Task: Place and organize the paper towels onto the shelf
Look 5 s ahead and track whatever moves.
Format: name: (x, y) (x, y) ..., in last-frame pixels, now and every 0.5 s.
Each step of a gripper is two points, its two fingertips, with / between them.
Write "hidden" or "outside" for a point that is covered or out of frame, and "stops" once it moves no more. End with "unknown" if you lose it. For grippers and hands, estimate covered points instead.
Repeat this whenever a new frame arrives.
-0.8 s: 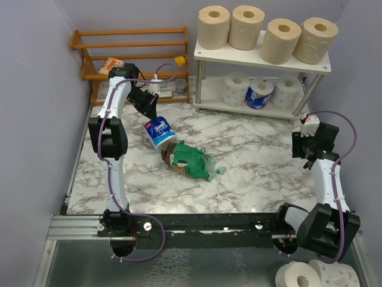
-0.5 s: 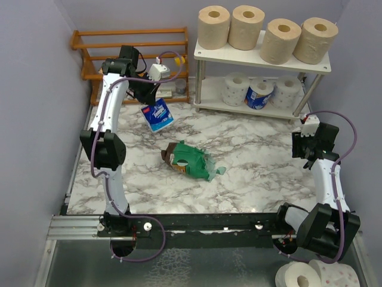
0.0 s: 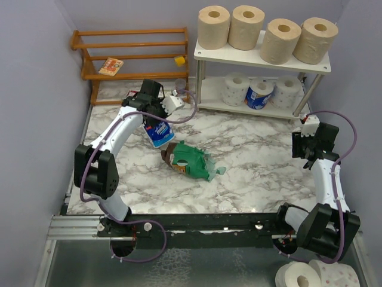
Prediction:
blue-wrapped paper roll: (159, 131) (163, 142) (166, 148) (165, 148) (165, 148) (175, 139) (181, 133) hidden hidden hidden hidden
green and brown wrapped package: (190, 161) (198, 167) (202, 170) stops
robot's left gripper: (157, 122)/(157, 122) (162, 131)/(162, 131) (163, 140)/(166, 146) (162, 139)/(171, 154) (164, 144)/(170, 154) (169, 142)/(171, 147) (197, 129)/(198, 135) (217, 105)/(218, 111) (219, 95)/(221, 101) (214, 93)/(216, 99) (212, 85)/(220, 104)

